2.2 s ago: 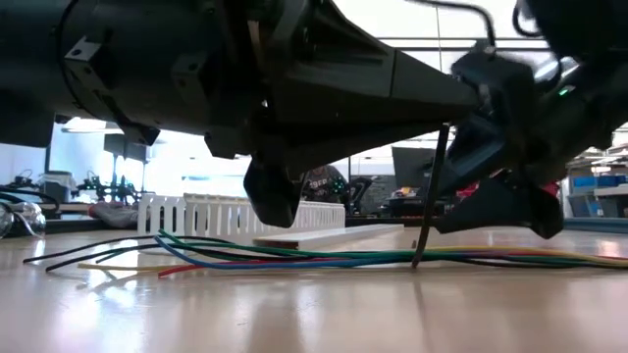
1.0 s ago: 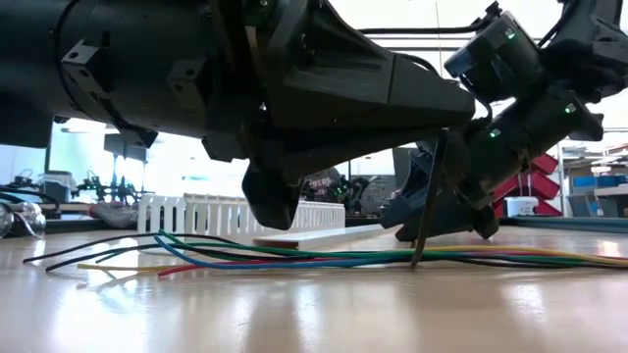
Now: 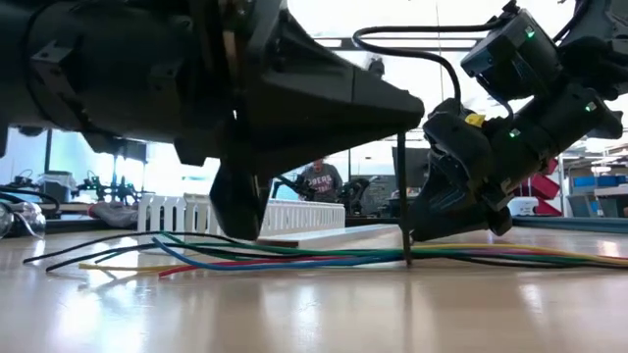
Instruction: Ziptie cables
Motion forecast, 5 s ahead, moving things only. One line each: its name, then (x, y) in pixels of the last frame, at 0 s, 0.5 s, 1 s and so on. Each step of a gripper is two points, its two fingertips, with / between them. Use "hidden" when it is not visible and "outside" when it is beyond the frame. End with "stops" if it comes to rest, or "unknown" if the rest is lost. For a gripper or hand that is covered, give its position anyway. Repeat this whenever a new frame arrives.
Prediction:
black zip tie: (404, 201) (410, 207) (411, 209) (407, 210) (408, 206) (409, 204) (397, 206) (390, 209) (391, 212) (393, 218) (394, 224)
left gripper: (421, 111)/(416, 120) (428, 116)/(422, 126) (431, 121)/(425, 131) (433, 126)/(426, 137) (433, 112)/(426, 124) (434, 110)/(427, 122) (438, 105)/(431, 117) (443, 101)/(435, 114) (446, 105)/(438, 120) (447, 113)/(440, 129) (447, 118)/(440, 134)
right gripper: (413, 236)/(403, 226) (411, 236)/(402, 227) (412, 237)/(403, 228) (391, 224)/(381, 198) (415, 242)/(394, 210) (402, 246)/(380, 225) (362, 249)/(339, 235) (339, 246)/(320, 238) (337, 242)/(318, 235) (332, 243)/(316, 237) (319, 244)/(309, 240)

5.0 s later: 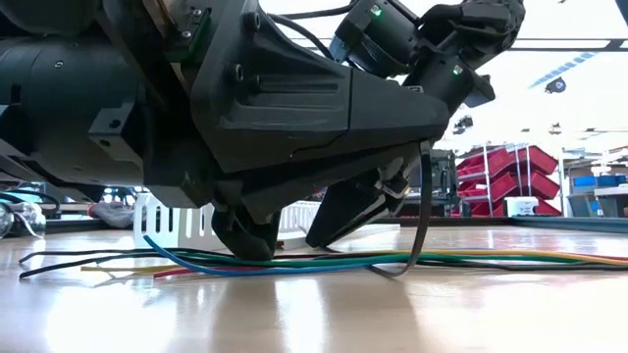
black zip tie: (394, 224) (392, 222) (384, 221) (380, 214) (392, 200) (405, 181) (401, 167) (403, 166) (401, 163) (395, 152) (386, 138)
bundle of multicoloured cables: (339, 260) (339, 260) (339, 260) (338, 260) (336, 261) (332, 262) (328, 264) (327, 264) (327, 263) (326, 257) (324, 252)
left gripper: (447, 118)/(440, 134) (447, 118)/(440, 134) (446, 118)/(439, 135) (400, 110)/(395, 125) (351, 95)/(348, 107) (341, 62)/(338, 74) (352, 32)/(349, 45) (353, 31)/(350, 45) (360, 26)/(357, 39) (361, 30)/(358, 44) (364, 36)/(360, 50)
right gripper: (319, 244)/(309, 240) (314, 242)/(304, 237) (316, 244)/(307, 240) (318, 222)/(311, 218) (362, 174)/(357, 167) (388, 138)/(385, 128) (371, 130)/(368, 118) (375, 121)/(372, 108) (365, 113)/(361, 101) (359, 87)/(355, 74) (353, 53)/(350, 41)

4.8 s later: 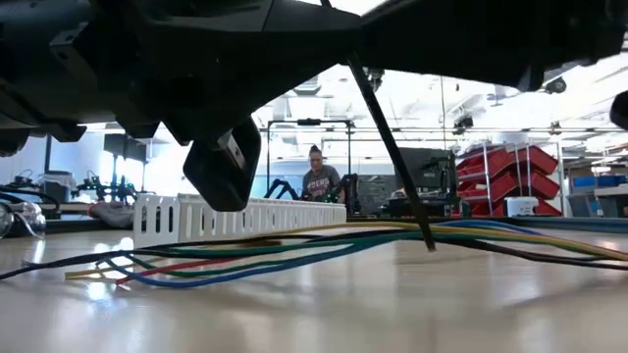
black zip tie: (388, 135) (383, 141) (378, 147) (364, 147) (344, 143) (288, 156) (268, 157) (256, 157) (253, 158) (258, 158) (267, 158)
bundle of multicoloured cables: (326, 248) (322, 257) (318, 265) (316, 267) (314, 264) (311, 266) stops
left gripper: (360, 28)/(357, 43) (369, 47)/(365, 61) (378, 65)/(373, 79) (358, 66)/(351, 82) (320, 56)/(309, 74) (246, 55)/(233, 73) (252, 85)/(238, 100) (252, 115)/(238, 129) (250, 124)/(236, 138) (246, 110)/(228, 123) (240, 85)/(216, 95)
right gripper: (351, 55)/(348, 41) (356, 51)/(352, 40) (361, 48)/(357, 39) outside outside outside (309, 4)/(297, 0) (217, 62)/(209, 45) (197, 82)/(189, 60) (208, 77)/(201, 56) (226, 65)/(218, 47)

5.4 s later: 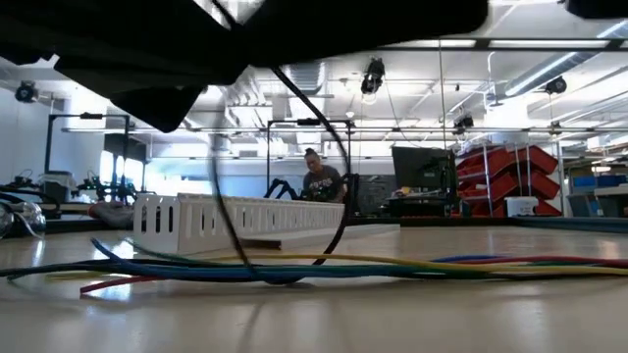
black zip tie: (274, 157) (302, 179) (308, 190) (310, 195) (310, 197) (310, 198) (313, 198) (317, 198) (320, 199) (330, 204) (333, 206)
left gripper: (235, 65)/(206, 74) outside (215, 32)/(177, 39) (227, 47)/(232, 102) (248, 96)/(248, 126) (233, 143)/(233, 133) (209, 125)/(208, 115) (184, 106)/(184, 96) (182, 111)/(184, 102) (219, 130)/(222, 121) (252, 153)/(256, 146)
right gripper: (239, 56)/(233, 40) (266, 110)/(254, 92) (268, 132)/(254, 115) (264, 140)/(251, 126) (262, 143)/(250, 129) (261, 145)/(248, 132) (265, 147)/(252, 134) (269, 149)/(256, 136) (271, 153)/(257, 139) (274, 165)/(261, 153) (274, 169)/(262, 158)

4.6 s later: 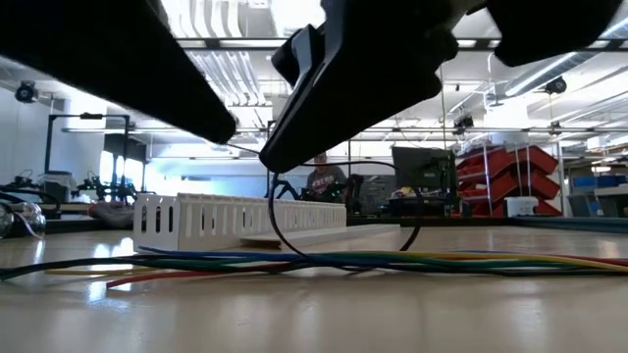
black zip tie: (332, 205) (334, 206) (334, 208) (334, 208) (338, 209) (341, 206) (346, 209) (345, 209) (344, 209) (346, 209) (341, 209)
left gripper: (227, 133)/(230, 125) (258, 158)/(262, 151) (246, 204)/(235, 184) (259, 193)/(258, 179) (262, 180)/(265, 170) (215, 158)/(220, 148) (249, 180)/(253, 171) (249, 200)/(243, 185) (262, 190)/(262, 178) (261, 184)/(265, 175) (237, 176)/(242, 165)
right gripper: (275, 168)/(262, 156) (274, 170)/(262, 159) (271, 172)/(259, 162) (272, 172)/(260, 162) (275, 172)/(263, 161) (285, 177)/(272, 168) (282, 182)/(270, 174) (281, 178)/(269, 169) stops

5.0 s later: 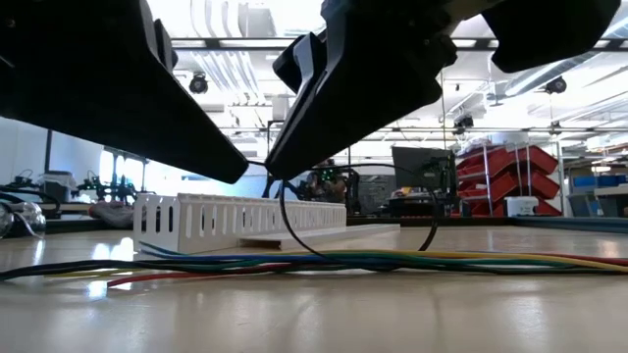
black zip tie: (341, 209) (314, 198) (260, 162) (221, 121) (195, 136) (174, 149) (176, 150) (177, 154) (163, 151) stops
bundle of multicoloured cables: (321, 262) (320, 261) (316, 252) (311, 230) (304, 249) (299, 265) (299, 265) (299, 267) (287, 260) stops
left gripper: (237, 176)/(242, 165) (175, 116)/(184, 106) outside outside outside outside outside outside outside outside outside
right gripper: (279, 176)/(267, 165) (294, 188)/(282, 178) (298, 191)/(285, 182) (294, 194)/(281, 184) (265, 205)/(254, 194) (271, 222)/(253, 208) (415, 270)/(363, 237) (415, 281)/(383, 259) (370, 256)/(355, 247) (367, 241)/(354, 233) (472, 235)/(445, 220)

